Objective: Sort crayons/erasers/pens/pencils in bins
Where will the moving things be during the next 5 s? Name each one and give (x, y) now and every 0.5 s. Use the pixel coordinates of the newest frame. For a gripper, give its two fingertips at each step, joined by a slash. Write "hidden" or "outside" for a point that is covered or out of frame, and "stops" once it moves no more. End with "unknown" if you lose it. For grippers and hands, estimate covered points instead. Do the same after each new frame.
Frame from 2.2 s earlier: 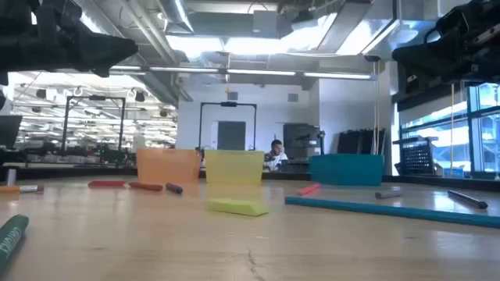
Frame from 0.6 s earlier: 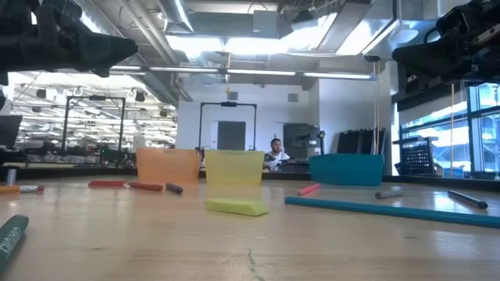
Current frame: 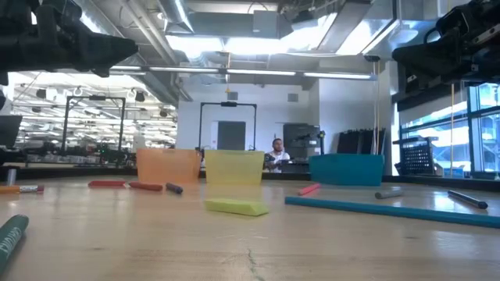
robot's left gripper: (138, 49)/(135, 45) (138, 49)/(135, 45) (137, 43)/(133, 39) (136, 33)/(133, 28) (149, 79)/(149, 74) (168, 92)/(169, 88) (203, 85)/(201, 83) (231, 108)/(226, 106) (252, 124)/(248, 124) (266, 87)/(264, 82) (254, 125)/(254, 124)
robot's right gripper: (394, 53)/(393, 55) (392, 48)/(391, 50) (380, 48)/(380, 49) (371, 80)/(371, 81) (367, 82)/(367, 83) (363, 86)/(363, 86) (363, 116)/(363, 117) (372, 146)/(380, 150) (348, 133)/(356, 135) (374, 137)/(384, 141) (371, 124)/(375, 126)

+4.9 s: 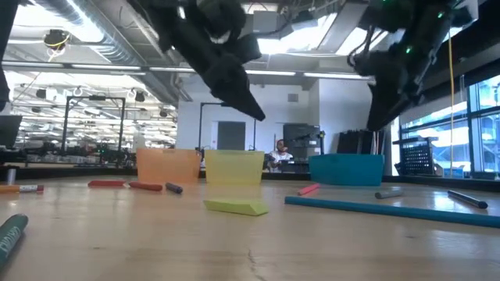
orange pencil: (20, 189) (20, 189) (20, 189) (20, 189) (20, 189) (20, 189) (20, 189) (20, 189) (19, 188) (26, 182) (39, 164)
robot's left gripper: (262, 120)/(262, 119) (211, 136)/(214, 135) (164, 173)/(167, 174) (179, 173)/(184, 173) (95, 172)/(98, 173) (56, 172)/(55, 174) (76, 132)/(76, 131) outside outside outside (36, 169)/(37, 169)
robot's right gripper: (369, 129)/(373, 130) (376, 111)/(380, 115) (361, 120)/(364, 127) (346, 120)/(351, 121) (315, 103)/(319, 106) (312, 110)/(317, 113) (310, 112)/(314, 116) (312, 116)/(316, 120) (314, 120)/(317, 124) (316, 123)/(319, 127) (322, 128)/(324, 132)

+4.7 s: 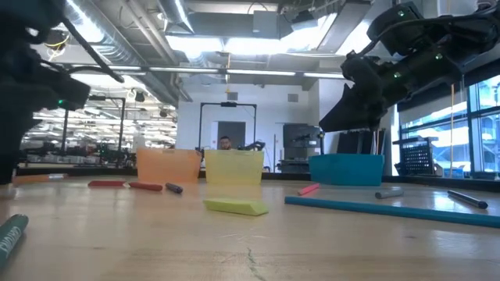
orange pencil: (31, 179) (44, 155) (72, 123) (150, 112) (175, 114) (168, 135) (163, 153) hidden hidden hidden hidden
robot's left gripper: (3, 182)/(4, 182) (55, 153)/(55, 153) (115, 118)/(116, 118) (173, 105)/(174, 105) (186, 106)/(187, 106) (178, 129)/(179, 129) (172, 142)/(175, 142) (195, 122)/(201, 118) (264, 91)/(268, 84) (324, 141)/(332, 137) (327, 170)/(337, 170)
robot's right gripper: (319, 126)/(322, 130) (322, 128)/(324, 132) (320, 125)/(323, 129) (319, 123)/(321, 127) (319, 123)/(321, 127) (319, 123)/(321, 127) (319, 123)/(321, 127) (317, 118)/(320, 121) (325, 100)/(327, 103) (351, 91)/(354, 94) (362, 109)/(364, 111)

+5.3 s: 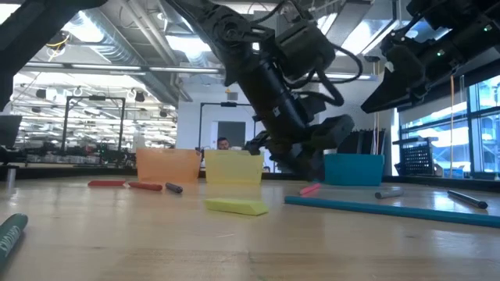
pink pencil: (309, 189) (310, 189) (283, 159) (241, 112) (201, 109) (179, 140) hidden hidden hidden hidden hidden
robot's left gripper: (313, 180)/(323, 180) (307, 199)/(316, 199) (301, 192)/(302, 192) (255, 110)/(255, 111) (201, 101)/(201, 101) (181, 145)/(181, 145) (175, 158)/(176, 158) (175, 158)/(179, 159) (195, 107)/(201, 107) (231, 93)/(238, 90) (284, 104)/(291, 98)
robot's right gripper: (361, 109)/(364, 111) (363, 110)/(366, 112) (369, 113)/(370, 115) (368, 113)/(370, 116) (365, 109)/(368, 111) (365, 113)/(368, 115) (358, 107)/(361, 108) (347, 89)/(350, 92) (347, 87)/(351, 91) (330, 87)/(334, 93) (335, 70)/(336, 74)

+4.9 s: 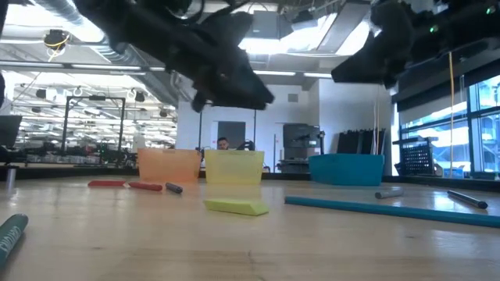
blue pencil: (397, 212) (397, 212) (397, 212) (397, 212) (380, 207) (338, 183) (227, 110) (179, 135) hidden hidden hidden
robot's left gripper: (269, 105)/(275, 100) (356, 97)/(364, 92) (373, 161)/(374, 156) (342, 199)/(341, 199) (325, 234)/(325, 234) (304, 185)/(304, 185) (211, 102)/(212, 102) (177, 138)/(178, 138) (161, 155)/(165, 156) (204, 129)/(211, 127) (276, 128)/(279, 125)
robot's right gripper: (331, 74)/(333, 78) (385, 84)/(382, 85) (454, 116)/(446, 120) (428, 124)/(424, 127) (422, 124)/(419, 127) (407, 123)/(407, 124) (375, 112)/(378, 113) (375, 154)/(379, 154) (367, 145)/(371, 144) (355, 145)/(358, 142) (402, 142)/(395, 144)

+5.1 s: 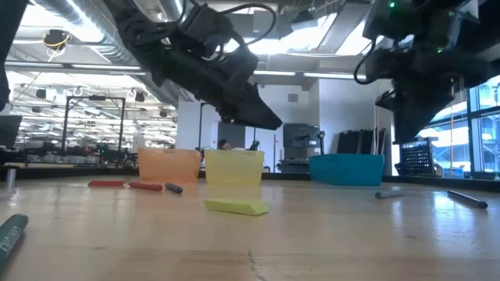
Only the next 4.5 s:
black pencil: (467, 199) (467, 199) (467, 199) (467, 199) (468, 199) (449, 197) (407, 167) (346, 187) (326, 198) (325, 198)
robot's left gripper: (278, 128)/(281, 125) (282, 123)/(286, 119) (276, 130)/(280, 128) (276, 130)/(281, 127) (277, 129)/(281, 126) (288, 113)/(292, 109) (289, 108)/(293, 103) (271, 81)/(273, 78) (265, 64)/(267, 60) (258, 73)/(261, 68)
robot's right gripper: (409, 141)/(400, 143) (433, 175)/(417, 173) (449, 153)/(431, 152) (464, 182)/(442, 179) (477, 205)/(454, 202) (477, 206)/(470, 206) (438, 170)/(434, 171) (354, 132)/(353, 132) (355, 180)/(345, 179) (357, 224)/(351, 222)

